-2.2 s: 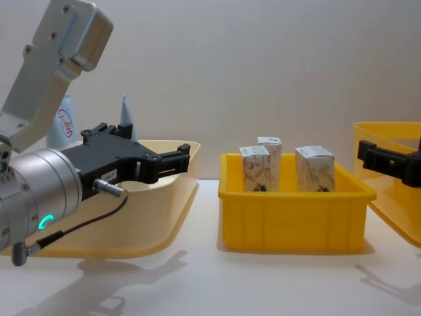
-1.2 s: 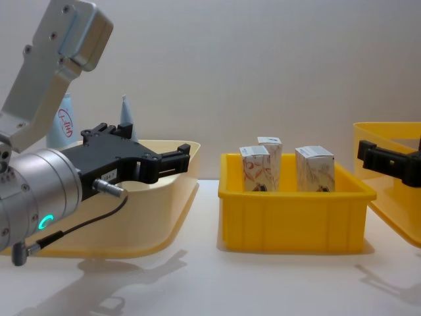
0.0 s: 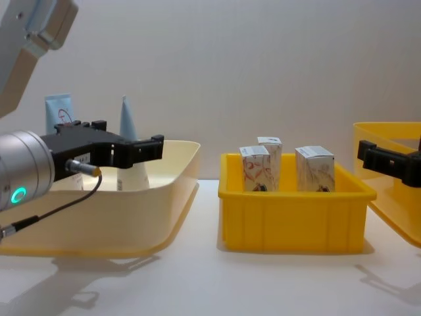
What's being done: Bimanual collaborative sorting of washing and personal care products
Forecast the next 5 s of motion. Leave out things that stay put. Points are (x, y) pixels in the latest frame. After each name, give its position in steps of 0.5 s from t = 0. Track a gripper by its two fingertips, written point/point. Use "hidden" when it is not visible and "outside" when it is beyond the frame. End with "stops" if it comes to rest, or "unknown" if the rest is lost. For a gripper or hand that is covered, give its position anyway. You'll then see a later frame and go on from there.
blue and white facial cleanser tube: (132, 159) (132, 159) (132, 159) (132, 159) (132, 159) (134, 159) (138, 158) (141, 158) (143, 154) (144, 137) (132, 79)
left gripper: (158, 147)/(99, 129) (153, 140)/(94, 128) (153, 146)/(95, 138) (150, 157)/(96, 150) (154, 154)/(104, 151) (164, 140)/(117, 140) (162, 135)/(126, 136) (157, 133)/(134, 134) (152, 131)/(141, 131) (151, 112)/(139, 113) (138, 54)/(125, 57)

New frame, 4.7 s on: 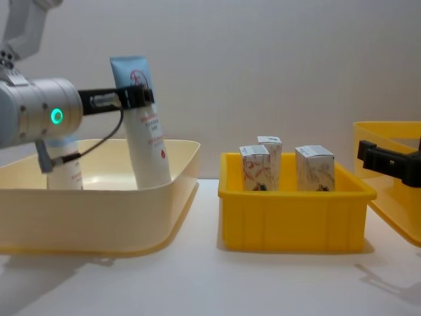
blue and white facial cleanser tube: (143, 122) (125, 50) (135, 11) (170, 2) (220, 4) (296, 39) (338, 77) (320, 59) (313, 56) (305, 53) (304, 52)
left gripper: (149, 96)/(136, 98) (130, 26)/(118, 30) (132, 0)/(119, 0) (166, 0)/(151, 0) (218, 0)/(200, 0) (297, 0)/(277, 0) (347, 18)/(323, 28) (330, 6)/(308, 15) (322, 5)/(300, 14) (314, 4)/(293, 13) (312, 3)/(291, 13)
right gripper: (364, 151)/(420, 145) (364, 151)/(420, 145) (364, 151)/(420, 145) (364, 151)/(420, 145) (364, 151)/(420, 145) (364, 151)/(420, 145) (364, 151)/(420, 145) (364, 151)/(420, 145) (377, 141)/(420, 136) (389, 131)/(420, 128) (387, 114)/(420, 113)

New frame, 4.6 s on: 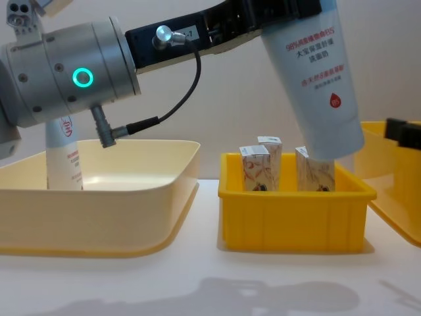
blue and white facial cleanser tube: (304, 53) (303, 52) (303, 52) (303, 52) (303, 52) (300, 52) (297, 53) stops
left gripper: (312, 3)/(291, 13) (312, 3)/(291, 13) (311, 3)/(290, 13) (311, 3)/(290, 13) (311, 3)/(290, 13) (311, 3)/(290, 13) (311, 3)/(290, 13) (312, 2)/(289, 13) (316, 1)/(289, 13) (322, 0)/(287, 15) (328, 0)/(285, 17)
right gripper: (391, 129)/(420, 126) (386, 111)/(420, 109) (381, 93)/(419, 92) (363, 83)/(403, 81) (327, 86)/(364, 78) (300, 92)/(339, 80) (275, 99)/(316, 84) (259, 103)/(297, 88) (258, 103)/(283, 93) (258, 102)/(276, 95) (261, 101)/(278, 94)

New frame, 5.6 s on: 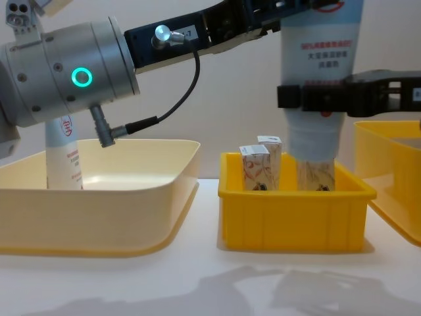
blue and white facial cleanser tube: (320, 51) (362, 50) (397, 57) (420, 59) hidden hidden hidden hidden hidden hidden hidden
right gripper: (284, 97)/(299, 92) (326, 94)/(340, 90) (365, 99)/(381, 95) (397, 101)/(414, 97) outside outside outside outside outside outside outside

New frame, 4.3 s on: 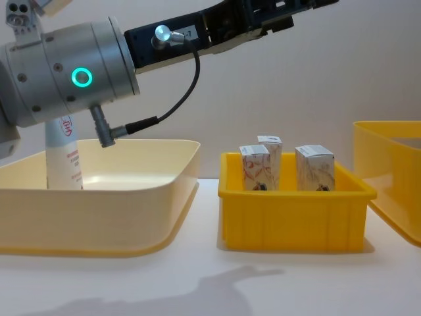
left gripper: (330, 0)/(284, 18) (328, 2)/(282, 23) (326, 5)/(280, 28) (315, 31)/(267, 47) (285, 89)/(232, 91) (252, 126)/(197, 116) (216, 148)/(161, 128) (202, 153)/(145, 131) (194, 155)/(136, 131) (185, 157)/(126, 131) (185, 157)/(126, 131)
right gripper: outside outside outside outside (381, 147)/(420, 142) (368, 150)/(420, 144) (362, 151)/(420, 145) (348, 152)/(407, 146) (332, 153)/(391, 147) (315, 153)/(374, 148) (299, 161)/(356, 157)

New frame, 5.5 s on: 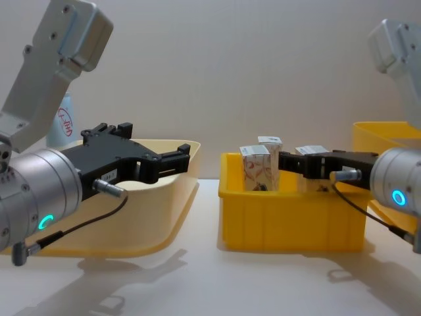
small white patterned carton: (314, 186) (314, 186) (314, 186) (314, 186) (314, 186) (314, 180) (316, 158) (328, 104) (353, 68) hidden hidden
right gripper: (284, 161)/(338, 158) (285, 158)/(341, 156) (287, 158)/(345, 156) (285, 163)/(341, 161) (293, 165)/(330, 163) (296, 158)/(325, 157) (301, 135)/(325, 135) (314, 82)/(339, 82) (340, 45)/(365, 46) outside outside

